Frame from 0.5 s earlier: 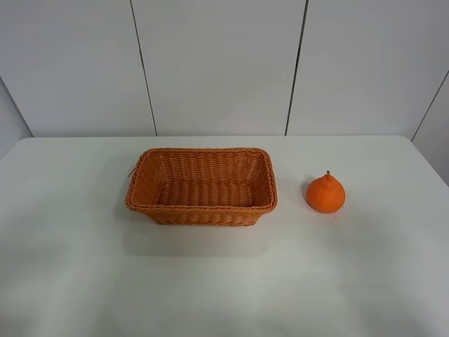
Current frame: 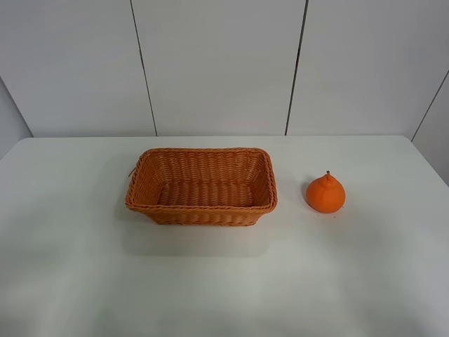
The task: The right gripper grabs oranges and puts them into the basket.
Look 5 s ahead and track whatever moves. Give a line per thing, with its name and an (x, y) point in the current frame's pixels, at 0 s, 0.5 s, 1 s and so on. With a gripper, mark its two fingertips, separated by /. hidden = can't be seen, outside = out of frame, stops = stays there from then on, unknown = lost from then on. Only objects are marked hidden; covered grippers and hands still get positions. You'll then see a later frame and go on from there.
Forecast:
orange with pointed top: (326, 194) (326, 194) (326, 194) (326, 194) (326, 194) (329, 196) (339, 166) (323, 119) (234, 145) (205, 174) (202, 182)
right gripper: outside outside (336, 166)/(384, 163) (316, 178)/(359, 172) (310, 193)/(347, 187) (318, 194)/(343, 186) (329, 164)/(351, 154) (312, 118)/(336, 106) (224, 143)/(242, 133) (194, 167)/(216, 155) (186, 164)/(223, 147)

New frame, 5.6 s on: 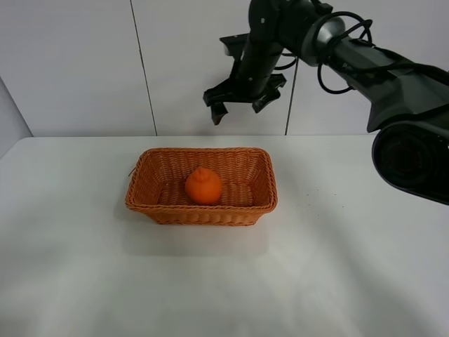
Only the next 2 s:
right gripper: (216, 124)/(257, 112) (304, 107)/(345, 104) (323, 118)/(366, 115) (363, 152)/(418, 148) outside

